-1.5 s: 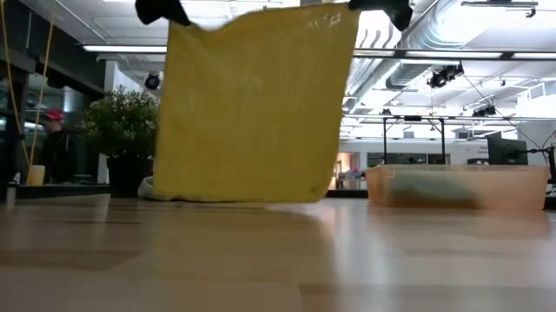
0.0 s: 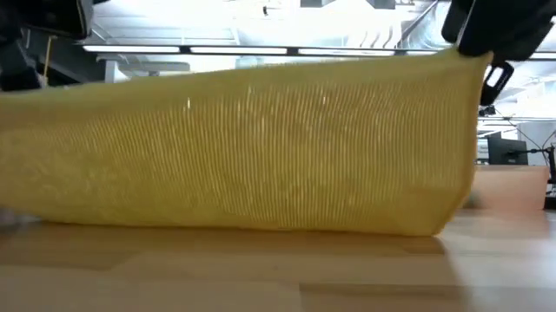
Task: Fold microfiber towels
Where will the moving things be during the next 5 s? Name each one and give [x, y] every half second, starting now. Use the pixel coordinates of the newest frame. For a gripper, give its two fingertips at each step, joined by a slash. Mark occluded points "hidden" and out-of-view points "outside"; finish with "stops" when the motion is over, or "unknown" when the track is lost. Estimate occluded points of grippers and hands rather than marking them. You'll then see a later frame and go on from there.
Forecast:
yellow microfiber towel: [248, 152] [245, 171] [243, 190] [242, 200] [243, 208] [243, 213] [243, 213] [242, 212] [237, 209] [233, 206] [229, 200]
robot's left gripper: outside [136, 159]/[136, 159] [147, 164]/[147, 164] [147, 164]/[149, 164] [144, 132]/[135, 126] [91, 175]/[48, 178] [83, 217]/[45, 226] [84, 213]/[49, 221] [72, 214]/[37, 221] [44, 223]/[29, 226] outside
robot's right gripper: [459, 62]/[459, 62] [377, 153]/[377, 153] [382, 162]/[382, 162] [375, 159]/[377, 160] [363, 107]/[371, 125] [373, 98]/[377, 120] [371, 76]/[364, 102] [441, 199]/[402, 205] [412, 233]/[395, 229] [409, 222]/[408, 222] [419, 159]/[419, 160]

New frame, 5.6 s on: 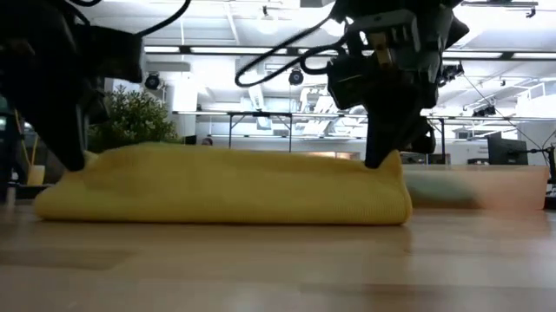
yellow microfiber towel: [226, 188] [225, 196] [222, 203] [219, 205] [219, 205] [219, 205] [219, 205] [219, 205] [296, 204] [312, 200] [300, 191]
robot's left gripper: [78, 171]/[78, 171] [83, 186]/[83, 186] [91, 188]/[91, 188] [99, 167]/[93, 169] [109, 124]/[87, 114] [99, 193]/[82, 195] [90, 215]/[74, 219] [92, 214]/[78, 218] [110, 175]/[93, 174] [150, 193]/[147, 194] [174, 223]/[174, 223]
robot's right gripper: [372, 169]/[372, 169] [368, 176]/[368, 176] [351, 173]/[363, 183] [340, 127]/[352, 142] [372, 102]/[373, 123] [399, 158]/[403, 173] [358, 186]/[388, 205] [335, 212]/[365, 230] [414, 212]/[415, 212] [437, 174]/[438, 174] [373, 128]/[373, 128]

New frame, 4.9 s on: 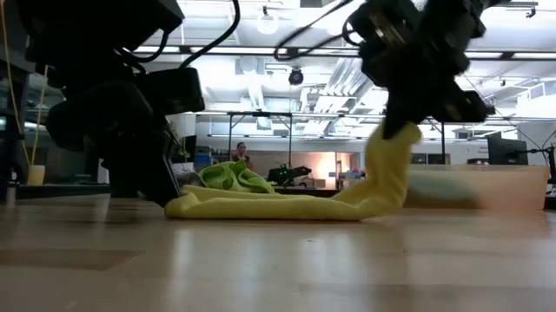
yellow microfiber towel: [304, 193] [285, 180] [265, 183] [254, 185] [254, 185] [243, 190] [241, 192] [241, 194] [243, 195] stops
robot's left gripper: [175, 222]/[175, 222] [175, 223]/[175, 223] [184, 218]/[184, 218] [187, 217]/[187, 217] [188, 216]/[188, 216] [172, 201]/[172, 201] [192, 121]/[192, 121] [212, 170]/[212, 170] [208, 202]/[208, 202] [195, 160]/[195, 160] [149, 43]/[149, 43]
robot's right gripper: [388, 143]/[388, 143] [321, 105]/[321, 105] [254, 123]/[254, 123] [231, 138]/[231, 138] [224, 130]/[229, 139] [221, 92]/[236, 132] [297, 121]/[306, 139] [285, 171]/[285, 171] [299, 203]/[299, 203] [304, 160]/[304, 160] [266, 106]/[270, 120]

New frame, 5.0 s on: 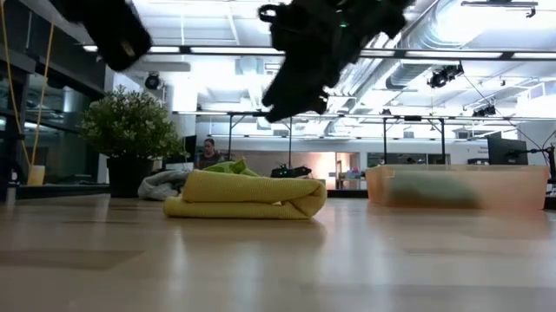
yellow microfiber towel: [245, 197] [245, 197] [253, 195] [285, 178] [349, 128] [413, 99] [413, 143] [424, 166] [426, 173] stops
robot's left gripper: [149, 43]/[149, 43] outside outside outside outside outside outside outside outside [180, 25]/[180, 24] [214, 117]/[217, 115]
robot's right gripper: [266, 106]/[270, 120] [248, 176]/[251, 183] [276, 218]/[277, 217] [309, 208]/[309, 209] [355, 125]/[355, 125] [415, 96]/[415, 96] [416, 136]/[416, 136] [424, 171]/[423, 171] [430, 165]/[429, 168] [360, 95]/[366, 107] [359, 67]/[365, 86]

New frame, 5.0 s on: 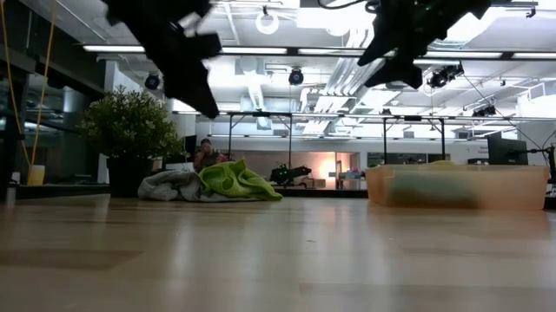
green microfiber towel: [236, 183] [236, 183] [237, 183] [246, 144] [224, 125] [248, 134] [276, 164] [254, 156] [252, 130] [255, 173] [247, 177]
robot's left gripper: [214, 117]/[217, 115] [213, 157]/[219, 161] [203, 173]/[207, 176] [234, 89]/[234, 89] [173, 81]/[173, 81] [257, 4]/[257, 4] [264, 92]/[264, 92] [259, 128]/[259, 128] outside [243, 105]/[243, 105] [224, 102]/[224, 102]
robot's right gripper: [359, 67]/[365, 86] [358, 62]/[366, 81] [358, 62]/[366, 81] [356, 59]/[363, 78] [357, 45]/[361, 68] [375, 32]/[372, 65] [400, 32]/[392, 69] [405, 93]/[394, 126] [422, 69]/[415, 87] [406, 49]/[402, 73] [353, 124]/[355, 131]

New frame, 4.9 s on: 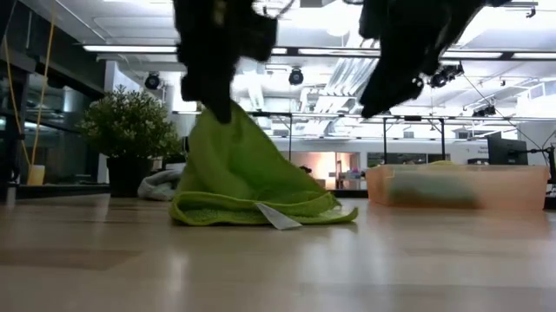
green microfiber towel: [248, 179] [246, 170] [246, 170] [248, 163] [262, 125] [307, 152] [334, 166] [347, 171] [347, 171] [331, 164] [297, 129]
robot's left gripper: [226, 122]/[226, 122] [225, 98]/[225, 98] [227, 99]/[227, 99] [209, 94]/[209, 94] [192, 47]/[192, 47] [194, 57]/[193, 53] [243, 128]/[242, 118] [287, 185]/[287, 185] [294, 215]/[293, 220] [266, 186]/[266, 186] [230, 30]/[230, 30]
robot's right gripper: [360, 106]/[363, 118] [342, 175]/[339, 178] [344, 214]/[341, 209] [342, 186]/[342, 186] [358, 61]/[358, 61] [363, 45]/[363, 45] [371, 62]/[371, 62] [372, 64]/[372, 64] [372, 65]/[372, 65] [373, 64]/[373, 64] [363, 39]/[363, 39]

